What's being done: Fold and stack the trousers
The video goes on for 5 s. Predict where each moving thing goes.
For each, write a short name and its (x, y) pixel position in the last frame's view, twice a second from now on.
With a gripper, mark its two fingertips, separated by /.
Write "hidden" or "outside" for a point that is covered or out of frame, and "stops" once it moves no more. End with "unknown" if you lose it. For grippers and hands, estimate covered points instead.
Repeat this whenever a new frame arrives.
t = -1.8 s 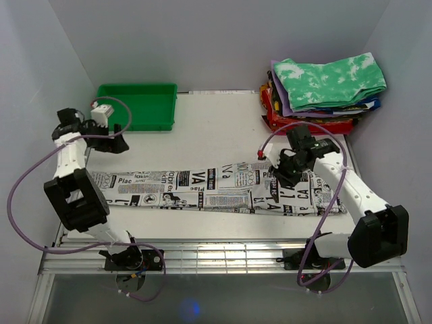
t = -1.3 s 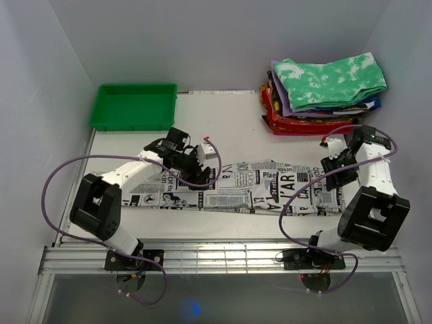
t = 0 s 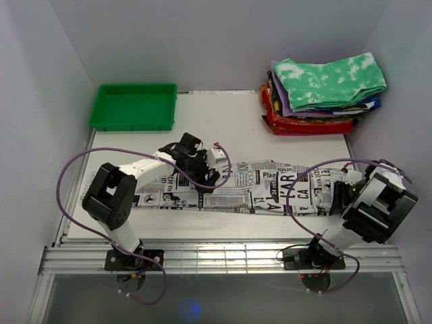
robot's left gripper: (206, 176)/(213, 191) (203, 181)/(211, 196) (203, 181)/(211, 196) (203, 181)/(210, 196) (203, 181)/(210, 196) (206, 176)/(214, 192) (207, 140)/(220, 154) (198, 138)/(213, 147) (193, 138)/(208, 145) stops
robot's right gripper: (330, 214)/(341, 216) (331, 213)/(346, 216) (334, 210)/(345, 213) (341, 207)/(342, 207) (347, 211)/(347, 211) (347, 189)/(360, 188) (278, 151)/(285, 145) (255, 164)/(260, 157) (256, 173)/(263, 161) (271, 160)/(279, 154) (268, 165)/(271, 162)

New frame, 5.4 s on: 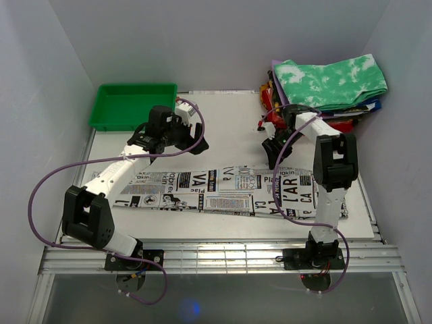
newspaper-print trousers: (227, 192) (226, 191) (225, 192) (222, 196) (221, 198) (221, 198) (222, 197) (223, 197) (223, 197) stops
robot's left gripper: (194, 139)/(208, 146) (193, 140)/(208, 147) (196, 142)/(209, 146) (214, 167)/(224, 171) (240, 182)/(248, 185) (240, 194)/(245, 196) (241, 193)/(246, 196) (241, 193)/(246, 196) (241, 192)/(246, 195) (235, 187)/(245, 191) (235, 163)/(245, 166)
robot's right gripper: (270, 169)/(275, 164) (271, 169)/(271, 169) (273, 166)/(273, 166) (272, 196)/(272, 196) (271, 204)/(272, 202) (289, 193)/(297, 176) (275, 178)/(280, 168) (262, 187)/(267, 177) (266, 177)/(267, 176) (274, 174)/(274, 174) (274, 173)/(275, 173)

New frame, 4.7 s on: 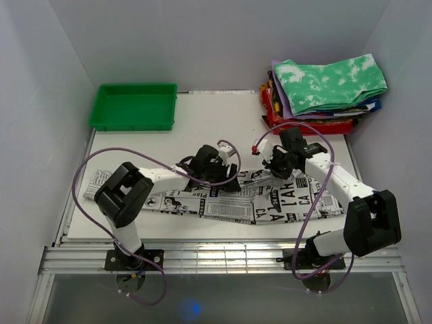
robot's left gripper: (230, 184)/(240, 189) (236, 164)/(246, 166) (235, 183)/(241, 184) (233, 193)/(239, 196) (235, 192)/(240, 196) (235, 192)/(240, 196) (236, 192)/(241, 196) (236, 192)/(241, 195) (236, 192)/(241, 195) (236, 192)/(240, 195) (226, 182)/(234, 187)
robot's right gripper: (275, 174)/(275, 174) (274, 174)/(275, 173) (274, 183)/(275, 181) (270, 183)/(276, 172) (266, 177)/(267, 176) (276, 189)/(278, 186) (279, 185)/(283, 181) (272, 171)/(278, 166) (277, 185)/(283, 179) (281, 166)/(282, 166) (283, 172)/(299, 158)

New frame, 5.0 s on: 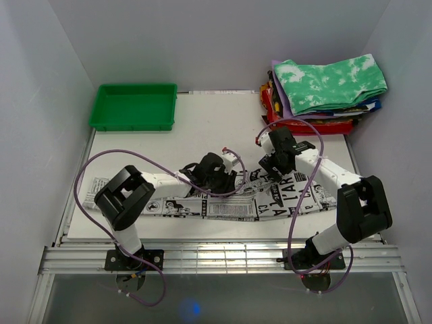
newspaper-print trousers: (223, 196) (230, 193) (234, 192) (234, 191) (230, 184) (232, 183) (234, 182) (235, 182) (236, 182) (224, 178) (222, 177)
robot's left gripper: (229, 187)/(235, 191) (209, 148)/(220, 152) (209, 168)/(214, 171) (179, 180)/(183, 179) (151, 153)/(164, 153) (102, 164)/(117, 159) (96, 167)/(108, 162) (106, 160)/(114, 157) (111, 169)/(111, 168) (87, 144)/(87, 144) (128, 137)/(128, 137)
robot's right gripper: (279, 176)/(294, 161) (305, 161)/(324, 149) (313, 189)/(324, 181) (320, 213)/(327, 207) (301, 184)/(313, 174) (314, 204)/(327, 195) (319, 204)/(331, 194) (320, 204)/(332, 194) (321, 204)/(333, 194) (306, 194)/(319, 182) (305, 182)/(321, 171)

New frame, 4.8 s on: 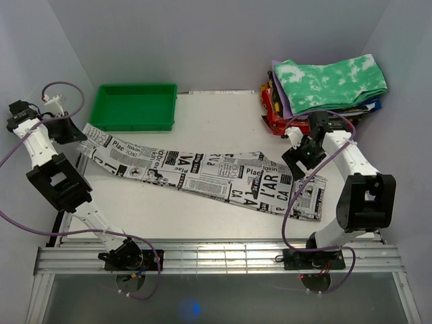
newspaper-print trousers: (217, 176) (228, 179) (236, 181) stops
robot's left gripper: (87, 137)/(87, 137) (158, 148)/(158, 148) (196, 164)/(196, 164) (212, 163)/(212, 163) (218, 172)/(221, 172) (210, 157)/(219, 157) (200, 184)/(207, 183) (191, 166)/(199, 168) (168, 155)/(178, 152) (164, 157)/(174, 154) (164, 161)/(174, 158)
robot's right gripper: (295, 179)/(309, 167) (312, 197)/(329, 189) (311, 202)/(329, 196) (311, 202)/(329, 196) (311, 202)/(328, 196) (307, 192)/(324, 186) (301, 199)/(315, 194) (273, 162)/(279, 159) (222, 167)/(228, 165) (221, 167)/(228, 167) (222, 164)/(223, 164)

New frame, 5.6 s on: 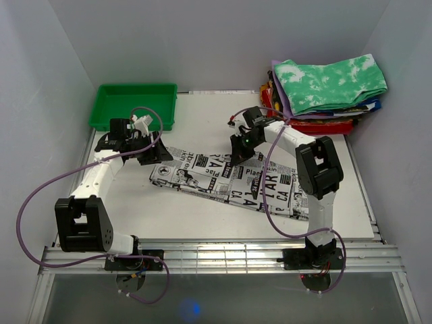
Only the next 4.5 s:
newspaper-print trousers: (238, 182) (238, 182) (238, 182) (232, 178) (209, 169) (204, 166) (211, 167) (220, 170) (225, 172) (227, 172)
robot's left gripper: (161, 160)/(172, 158) (155, 164)/(167, 160) (154, 166)/(164, 164) (156, 172)/(156, 172) (128, 161)/(128, 161) (129, 140)/(129, 140) (169, 138)/(169, 138) (224, 159)/(224, 159) (252, 170)/(252, 170) (257, 171)/(257, 171)
robot's right gripper: (231, 165)/(232, 165) (225, 165)/(234, 161) (216, 182)/(220, 177) (215, 184)/(219, 180) (246, 158)/(257, 150) (272, 174)/(286, 174) (265, 178)/(269, 179) (264, 182)/(264, 182) stops

